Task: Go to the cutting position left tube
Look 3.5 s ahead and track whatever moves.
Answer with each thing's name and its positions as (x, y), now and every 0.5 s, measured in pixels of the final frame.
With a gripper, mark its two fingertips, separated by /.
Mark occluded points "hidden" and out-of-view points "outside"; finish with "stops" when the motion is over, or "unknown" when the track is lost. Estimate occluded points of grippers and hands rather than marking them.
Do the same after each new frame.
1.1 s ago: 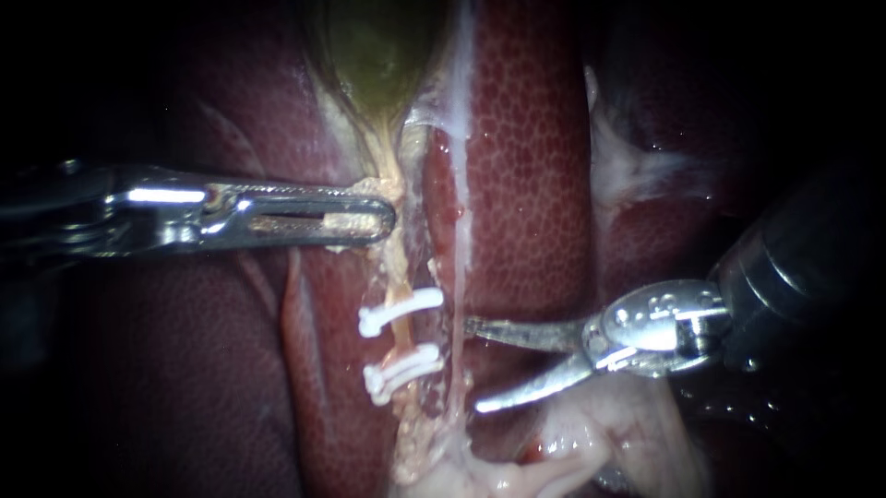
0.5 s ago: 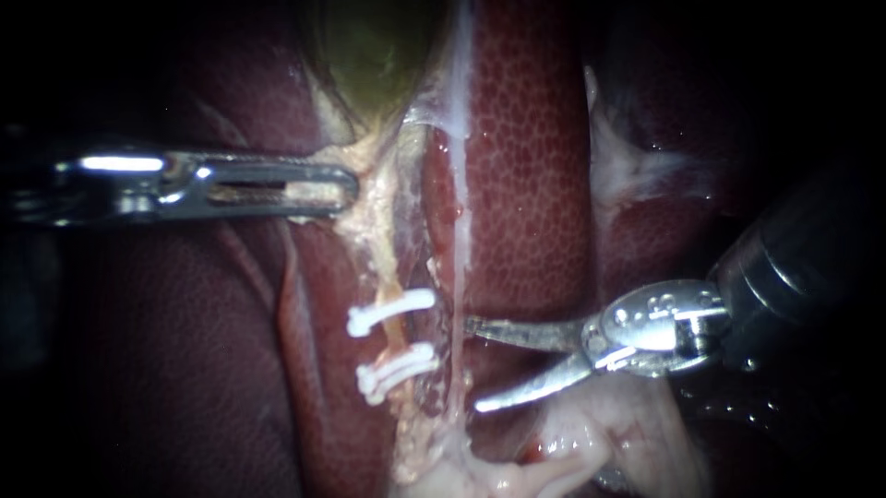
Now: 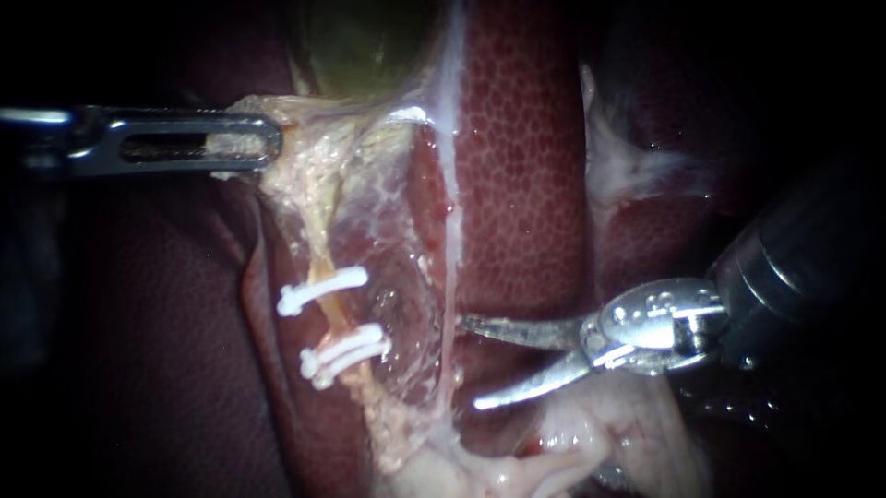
left gripper: (282, 144)/(280, 134) (282, 143)/(279, 135) (284, 145)/(281, 136) (287, 147)/(284, 138) (289, 148)/(287, 139) (293, 148)/(290, 140) stops
right gripper: (460, 322)/(475, 404) (426, 320)/(437, 397) (376, 312)/(380, 384) (343, 304)/(333, 370) (327, 303)/(300, 362) (297, 304)/(267, 361) (244, 304)/(234, 369) (240, 302)/(231, 366)

